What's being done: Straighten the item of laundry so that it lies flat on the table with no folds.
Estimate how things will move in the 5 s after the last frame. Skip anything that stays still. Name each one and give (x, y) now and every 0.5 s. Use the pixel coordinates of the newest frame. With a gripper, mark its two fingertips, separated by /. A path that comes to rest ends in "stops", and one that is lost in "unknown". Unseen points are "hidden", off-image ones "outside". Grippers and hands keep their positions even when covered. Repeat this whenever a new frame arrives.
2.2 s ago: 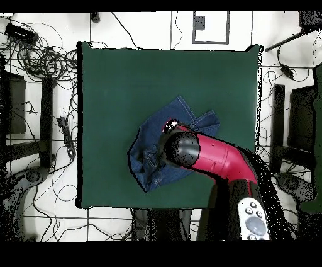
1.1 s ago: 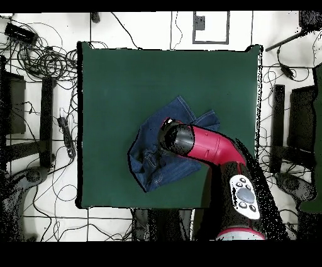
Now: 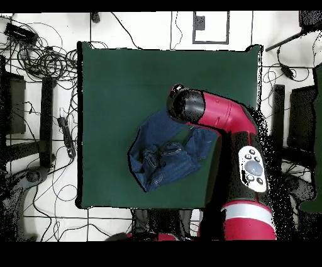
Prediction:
gripper: (183, 94)/(192, 99) (185, 79)/(194, 84) (182, 82)/(191, 86) (184, 89)/(193, 94) (186, 98)/(194, 103) (182, 108)/(191, 112) (176, 111)/(184, 115) (177, 110)/(182, 112) (179, 110)/(179, 110) stops

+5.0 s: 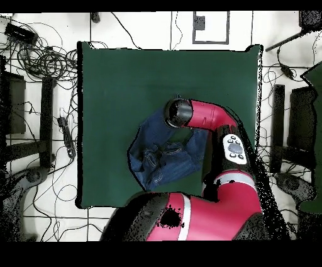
blue denim jeans: (171, 143) (171, 141) (173, 134) (176, 127) (183, 120) (186, 116) stops
gripper: (179, 110)/(179, 110) (182, 105)/(182, 105) (192, 93)/(192, 93) (210, 82)/(210, 82) (226, 79)/(226, 79) (229, 72)/(238, 77) (230, 68)/(239, 72) (223, 70)/(233, 74) (214, 81)/(224, 85) (210, 93)/(220, 96) (211, 104)/(220, 107)

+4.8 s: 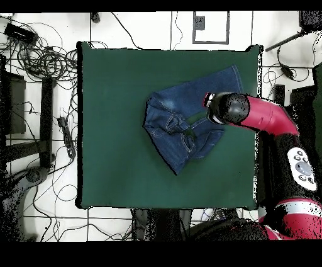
gripper: (211, 99)/(221, 102) (209, 111)/(218, 114) (204, 119)/(213, 122) (203, 122)/(212, 125) (203, 121)/(212, 124) (206, 121)/(206, 121) (206, 121)/(206, 121) (206, 121)/(206, 121) (207, 120)/(207, 120) stops

